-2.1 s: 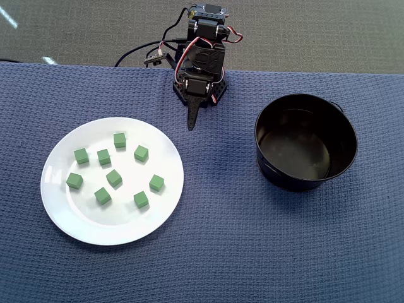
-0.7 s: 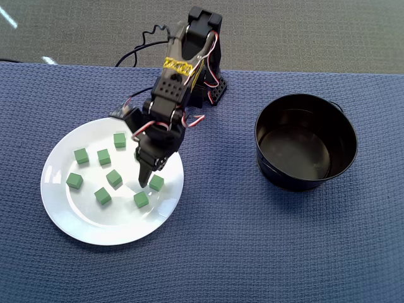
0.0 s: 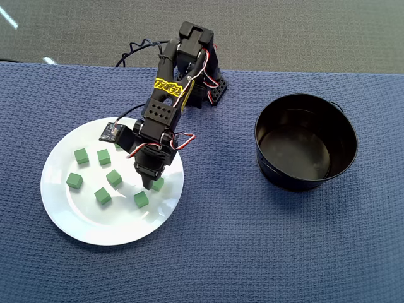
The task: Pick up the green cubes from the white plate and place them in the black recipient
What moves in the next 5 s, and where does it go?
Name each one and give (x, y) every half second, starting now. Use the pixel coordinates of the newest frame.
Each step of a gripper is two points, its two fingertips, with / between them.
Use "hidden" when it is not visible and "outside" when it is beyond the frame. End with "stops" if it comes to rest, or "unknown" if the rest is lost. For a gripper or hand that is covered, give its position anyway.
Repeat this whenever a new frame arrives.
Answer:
green cube: (157, 183) (157, 183) (157, 181) (169, 164) (244, 133) (281, 144) (291, 158) (293, 158) stops
gripper: (158, 172)/(153, 182) (152, 178)/(149, 185) (159, 177)/(157, 181) (159, 166)/(158, 167) (246, 125)/(246, 126) (288, 130)/(289, 130) (280, 134)/(293, 143) (187, 171)/(188, 181) (137, 175)/(129, 185) (139, 185)/(124, 193) (150, 196)/(137, 204)

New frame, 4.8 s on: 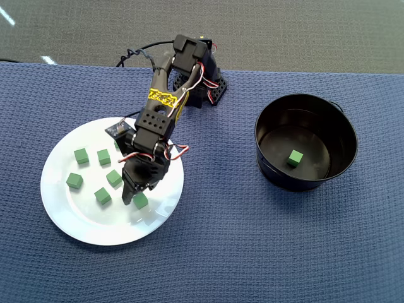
green cube: (140, 201) (140, 201) (141, 198) (190, 163) (284, 138) (289, 163) (283, 172) stops
gripper: (149, 192)/(135, 201) (148, 198)/(138, 204) (144, 196)/(142, 197) (189, 162)/(188, 163) (288, 131)/(289, 132) (295, 139)/(302, 144) (271, 152)/(286, 174) (174, 174)/(160, 201) (176, 150)/(162, 175) (156, 141)/(146, 166) (148, 142)/(142, 165)

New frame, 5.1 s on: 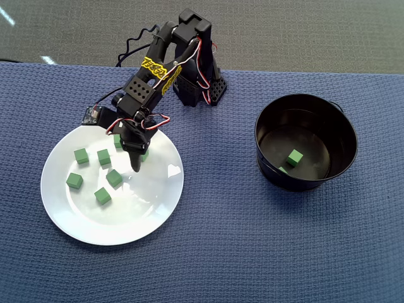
green cube: (295, 158) (295, 158) (295, 158) (295, 158) (295, 158) (295, 158) (295, 158) (295, 158) (302, 151) (304, 148) (304, 148)
green cube: (141, 153) (141, 153) (141, 153) (141, 153) (141, 153) (164, 149) (244, 138) (292, 143) (306, 168) (307, 176) (307, 176)
gripper: (146, 144)/(140, 165) (139, 148)/(133, 165) (140, 148)/(136, 164) (146, 153)/(142, 166) (147, 153)/(146, 155) (163, 151)/(162, 153) (251, 137)/(252, 139) (298, 143)/(300, 144) (291, 139)/(318, 160) (172, 158)/(168, 174) (161, 133)/(160, 150)

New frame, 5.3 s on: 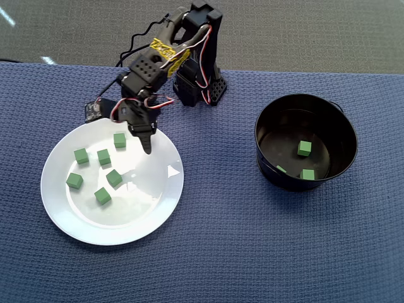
green cube: (120, 140) (120, 140) (120, 140) (120, 140) (148, 137) (230, 133) (277, 138) (292, 151) (283, 163) stops
gripper: (147, 130)/(149, 147) (130, 131)/(134, 146) (118, 137)/(121, 149) (114, 139)/(115, 141) (138, 137)/(138, 139) (220, 132)/(220, 133) (284, 141)/(285, 143) (289, 137)/(313, 156) (184, 145)/(183, 172) (130, 151)/(108, 178) (117, 159)/(98, 178)

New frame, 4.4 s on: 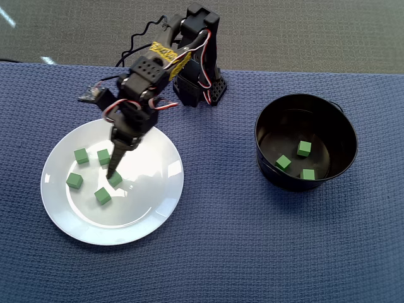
gripper: (134, 150)/(114, 179) (119, 157)/(100, 178) (112, 164)/(97, 179) (123, 174)/(111, 188) (116, 173)/(106, 184) (121, 174)/(112, 185) (123, 173)/(114, 184) (122, 171)/(114, 182) (119, 170)/(114, 175) (117, 173)/(111, 179) (121, 176)/(117, 181)

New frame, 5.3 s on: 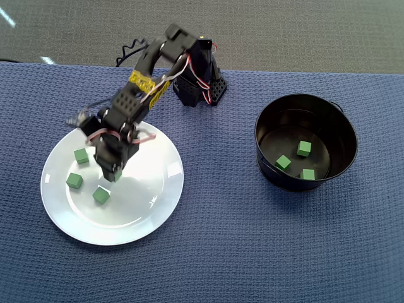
green cube: (115, 174) (169, 148) (276, 135) (294, 151) (298, 154) stops
green cube: (101, 195) (101, 195) (101, 195) (101, 195) (101, 195) (101, 195) (101, 195) (101, 195) (102, 194) (103, 193) (111, 181)
gripper: (118, 174)/(117, 176) (174, 149)/(173, 151) (278, 136)/(279, 137) (291, 138)/(311, 149) (169, 172)/(162, 182) (119, 174)/(108, 182) (111, 181)/(102, 192) (104, 186)/(95, 197) (102, 190)/(95, 198) (100, 190)/(99, 192) (103, 179)/(101, 181)

